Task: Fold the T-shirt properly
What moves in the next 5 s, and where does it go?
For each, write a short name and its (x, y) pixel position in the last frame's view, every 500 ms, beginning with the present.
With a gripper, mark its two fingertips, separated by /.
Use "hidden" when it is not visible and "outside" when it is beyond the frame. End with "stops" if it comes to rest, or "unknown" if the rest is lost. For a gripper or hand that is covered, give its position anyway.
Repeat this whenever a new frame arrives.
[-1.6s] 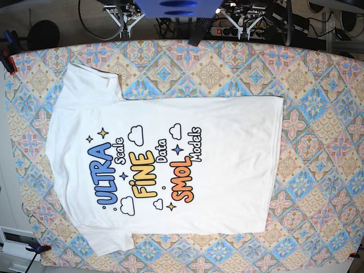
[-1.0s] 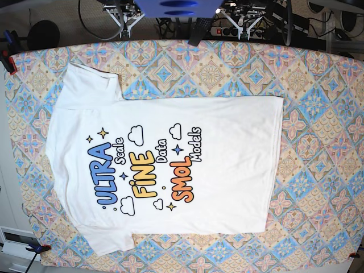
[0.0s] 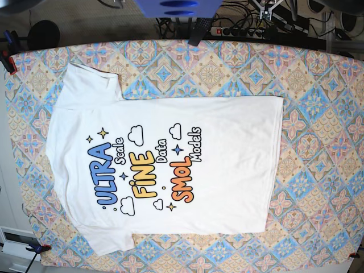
white printed T-shirt: (158, 162) (158, 162) (158, 162) (158, 162) (158, 162) (158, 162) (158, 162) (158, 162) (158, 157) (156, 134) (156, 121)
robot's left gripper: outside (285, 1)/(285, 1) (297, 46)/(296, 46) (282, 81)/(275, 84) (278, 94)/(271, 100) (263, 100)/(262, 100) (263, 95)/(263, 95) (263, 94)/(263, 94) (267, 93)/(267, 93) (270, 72)/(270, 72) (267, 48)/(267, 48)
robot's right gripper: outside outside (73, 21)/(72, 21) (76, 44)/(76, 44) (77, 47)/(76, 47) (80, 61)/(74, 59) (79, 68)/(70, 62) (83, 73)/(74, 68) (83, 69)/(83, 68) (59, 47)/(59, 46) (58, 32)/(57, 32)

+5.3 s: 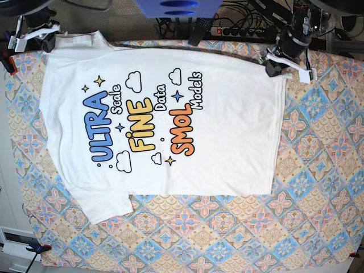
white printed T-shirt: (156, 122) (159, 138) (161, 148) (161, 148) (161, 148) (161, 148) (161, 148) (161, 148) (158, 127) (158, 111) (158, 105)
robot's left gripper: (268, 68)/(268, 68) (273, 112)/(273, 112) (270, 131)/(269, 132) (287, 118)/(277, 123) (287, 95)/(278, 101) (280, 102)/(274, 107) (277, 102)/(276, 103) (277, 102)/(276, 103) (276, 82)/(275, 82) (278, 63)/(278, 63) (278, 58)/(277, 58)
robot's right gripper: (56, 43)/(56, 42) (63, 109)/(63, 109) (86, 134)/(85, 133) (76, 133)/(66, 128) (79, 102)/(69, 98) (75, 86)/(67, 80) (79, 96)/(72, 87) (77, 100)/(73, 94) (66, 74)/(66, 74) (64, 57)/(63, 56) (65, 51)/(62, 48)

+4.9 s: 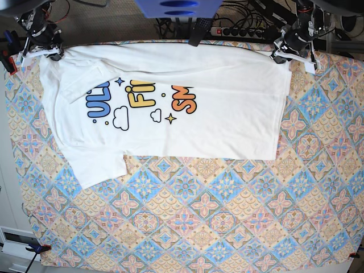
white printed T-shirt: (158, 105) (158, 105) (158, 105) (158, 105) (158, 104) (158, 104) (158, 104) (157, 104) (157, 104) (158, 99) (160, 88)
robot's left gripper: (278, 58)/(277, 58) (284, 57)/(268, 64) (309, 94)/(292, 102) (306, 128)/(289, 137) (287, 143)/(270, 150) (271, 144)/(259, 146) (263, 142)/(262, 142) (261, 134)/(260, 134) (266, 134)/(266, 134) (274, 134)/(273, 134) (279, 115)/(278, 116)
robot's right gripper: (64, 52)/(63, 51) (54, 58)/(46, 50) (39, 56)/(33, 48) (45, 95)/(36, 89) (56, 116)/(44, 112) (61, 122)/(50, 117) (59, 139)/(48, 133) (66, 145)/(51, 140) (65, 141)/(61, 140) (63, 143)/(62, 143) (46, 124)/(45, 124)

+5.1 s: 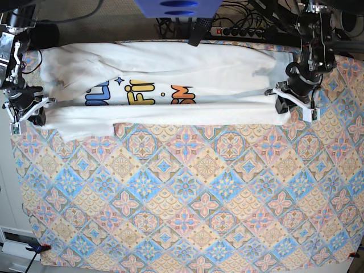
white printed T-shirt: (161, 86) (159, 77) (159, 76) (159, 76) (159, 75) (159, 75) (160, 75) (160, 74) stops
robot's left gripper: (281, 109)/(280, 109) (279, 87)/(278, 87) (285, 81)/(270, 81) (296, 89)/(281, 92) (296, 90)/(282, 93) (296, 90)/(282, 93) (296, 92)/(282, 95) (296, 92)/(282, 95) (301, 85)/(286, 86) (297, 78)/(276, 76) (283, 72)/(262, 70)
robot's right gripper: (44, 117)/(43, 117) (47, 91)/(45, 92) (39, 89)/(27, 88) (56, 128)/(42, 130) (74, 117)/(61, 119) (80, 116)/(71, 118) (67, 106)/(66, 106) (65, 73)/(64, 73) (65, 57)/(53, 63) stops

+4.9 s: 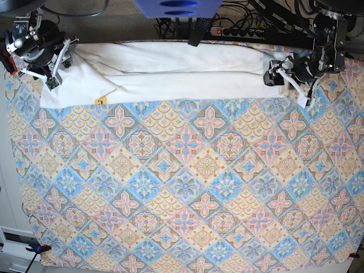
white printed T-shirt: (162, 73) (168, 73) (200, 79) (187, 78) (174, 77) (171, 77) (172, 77) (172, 77) (172, 77) (170, 77) (133, 83)
robot's left gripper: (288, 75)/(267, 72) (280, 78)/(277, 78) (319, 100)/(317, 100) (261, 91)/(259, 91) (220, 94)/(217, 93) (238, 91)/(225, 86) (273, 101)/(259, 99) stops
robot's right gripper: (64, 59)/(52, 65) (63, 64)/(51, 70) (63, 65)/(51, 72) (63, 67)/(51, 74) (63, 67)/(51, 74) (66, 64)/(53, 72) (85, 81)/(72, 88) (90, 69)/(78, 73) (105, 66)/(93, 69) (111, 69)/(108, 69) (64, 87)/(63, 88)

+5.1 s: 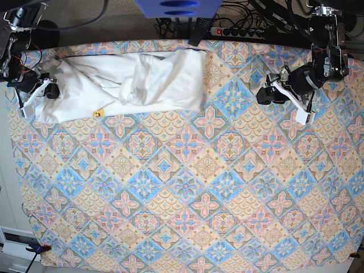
white printed T-shirt: (123, 85) (132, 86) (151, 83) (155, 84) (155, 84) (155, 84) (154, 83) (154, 82) (159, 88) (166, 101) (168, 106)
robot's left gripper: (275, 98)/(261, 96) (245, 77)/(239, 75) (231, 76)/(226, 75) (217, 81)/(212, 80) (220, 75)/(215, 73) (212, 58)/(212, 58) (192, 55)/(191, 54) (205, 72)/(204, 71) (191, 120)/(191, 120) (210, 158)/(209, 157) (258, 142)/(258, 142)
robot's right gripper: (59, 87)/(57, 87) (83, 89)/(81, 90) (133, 74)/(132, 75) (167, 85)/(164, 90) (167, 94)/(158, 106) (154, 127)/(151, 131) (153, 119)/(151, 123) (127, 107)/(125, 111) (114, 97)/(111, 101) (130, 81)/(127, 85) (193, 100)/(191, 104)

